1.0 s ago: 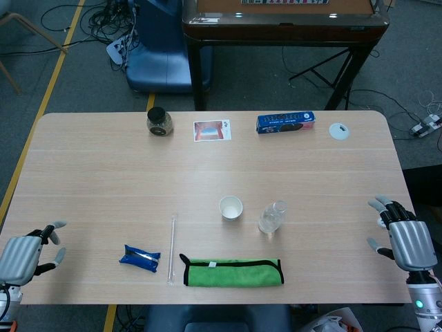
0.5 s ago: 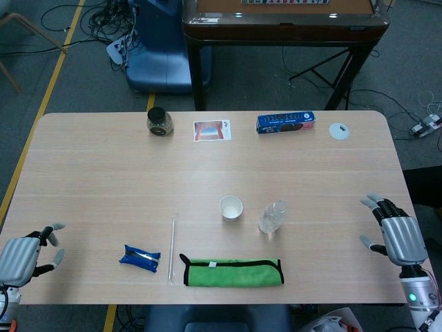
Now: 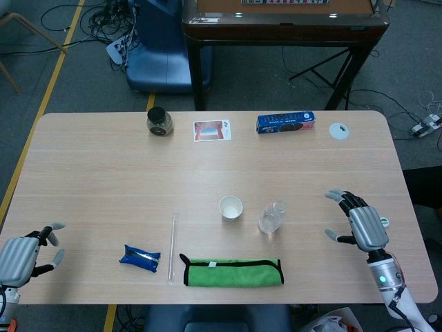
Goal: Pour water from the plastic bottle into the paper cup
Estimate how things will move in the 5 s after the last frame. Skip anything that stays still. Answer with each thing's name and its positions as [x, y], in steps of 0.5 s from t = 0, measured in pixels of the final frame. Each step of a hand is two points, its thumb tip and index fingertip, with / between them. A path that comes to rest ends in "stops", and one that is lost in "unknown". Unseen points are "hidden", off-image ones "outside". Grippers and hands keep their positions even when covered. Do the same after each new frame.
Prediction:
clear plastic bottle: [272, 217] [272, 217] [271, 218] [268, 219] [266, 220] [263, 221] [266, 219] [277, 206] [278, 190] [271, 183] [265, 182]
left robot hand: [63, 250]/[64, 225] [61, 250]/[62, 225] [60, 250]/[61, 225] [58, 250]/[60, 225] [57, 250]/[57, 225] [55, 250]/[55, 225] [55, 250]/[55, 225] [55, 250]/[55, 224] [54, 250]/[55, 223] [48, 247]/[48, 221] [46, 247]/[46, 221]
right robot hand: [326, 230]/[325, 195] [296, 233]/[293, 198] [275, 233]/[270, 198] [265, 233]/[260, 200] [260, 234]/[255, 205] [257, 234]/[251, 210] [258, 232]/[255, 211] [269, 218]/[268, 195] [278, 201]/[274, 178] [278, 194]/[271, 174] [273, 192]/[265, 173]

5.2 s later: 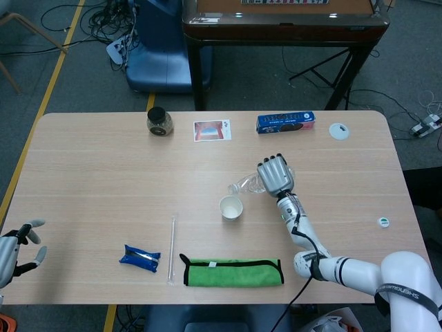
clear plastic bottle: [263, 181] [263, 181] [265, 179] [267, 178] [267, 181] [267, 184] [276, 183] [281, 187] stops
left robot hand: [46, 247]/[45, 221] [46, 247]/[46, 222] [47, 248]/[47, 222] [47, 248]/[47, 222] [48, 248]/[47, 223] [49, 249]/[48, 224] [51, 250]/[51, 225] [52, 250]/[52, 225] [52, 250]/[52, 225] [53, 250]/[53, 225] [56, 251]/[57, 227]
right robot hand: [271, 192]/[263, 173] [268, 191]/[259, 173] [268, 190]/[258, 173] [270, 190]/[260, 173] [272, 192]/[263, 174] [274, 195]/[267, 175] [274, 197]/[272, 174] [275, 200]/[276, 176] [275, 204]/[275, 175] [279, 205]/[277, 172] [300, 207]/[298, 172]

